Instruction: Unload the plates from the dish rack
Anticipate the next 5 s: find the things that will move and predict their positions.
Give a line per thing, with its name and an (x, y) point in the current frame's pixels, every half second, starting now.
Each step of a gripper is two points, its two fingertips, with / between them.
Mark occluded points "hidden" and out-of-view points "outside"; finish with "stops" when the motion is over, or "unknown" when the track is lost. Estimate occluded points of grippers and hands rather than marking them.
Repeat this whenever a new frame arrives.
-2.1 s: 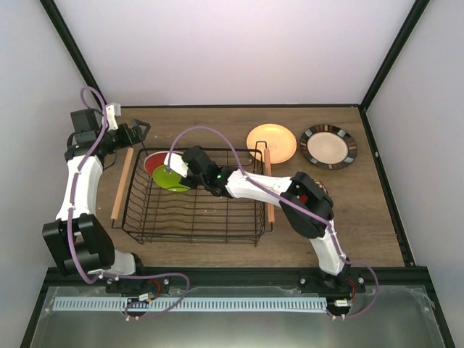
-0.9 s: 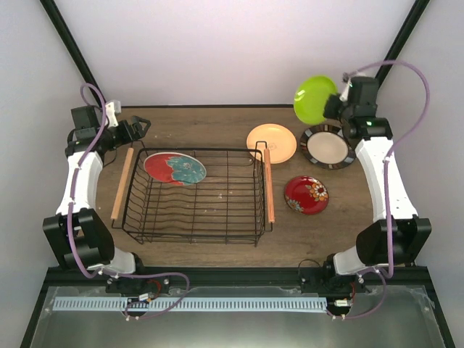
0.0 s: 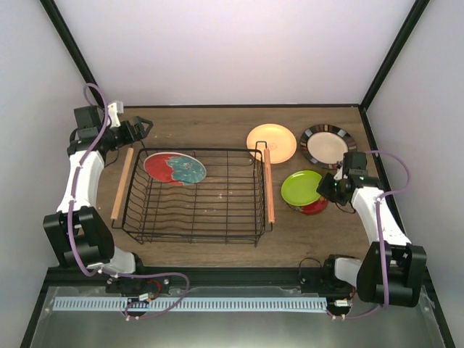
red and teal plate: (175, 168) (175, 168) (175, 168) (175, 168) (175, 168) (175, 168) (173, 170) (183, 155) (234, 88) (303, 124) (331, 140)
robot's right gripper: (321, 190)/(321, 190) (319, 192)/(322, 194) (319, 195)/(331, 202) (269, 87)/(286, 84) (182, 156)/(190, 139) (175, 166)/(180, 150) (176, 157)/(177, 155) (179, 149)/(180, 148) (238, 82)/(240, 81) (352, 112)/(353, 112) (348, 144)/(348, 145)

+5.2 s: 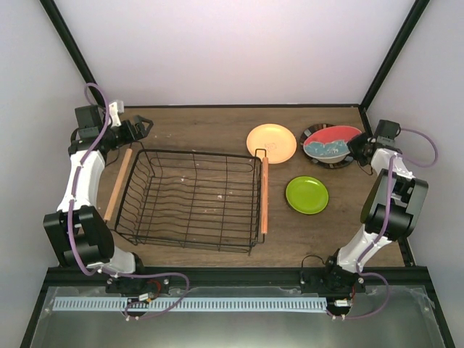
pale orange plate: (271, 144) (271, 144) (271, 144) (271, 144) (271, 144) (271, 144) (271, 144) (271, 144) (271, 143) (269, 141) (271, 128)
robot's right gripper: (350, 145)/(350, 146) (342, 149)/(346, 158) (343, 146)/(351, 159) (341, 146)/(350, 157) (341, 146)/(354, 158) (343, 141)/(357, 155) (294, 132)/(305, 142) (281, 148)/(292, 158) (280, 159)/(291, 168) (283, 159)/(285, 161) (284, 133)/(285, 133)

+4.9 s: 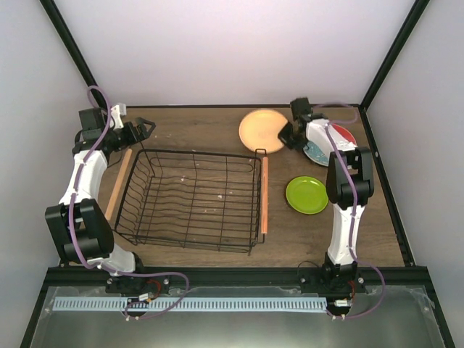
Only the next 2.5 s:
pale orange plate: (265, 131) (314, 107) (331, 134) (331, 139) stops
robot's right gripper: (284, 144)/(284, 144) (322, 107)/(323, 107) (348, 153)/(348, 154) (344, 159)/(344, 159) (343, 149)/(350, 162) (347, 123)/(362, 144)

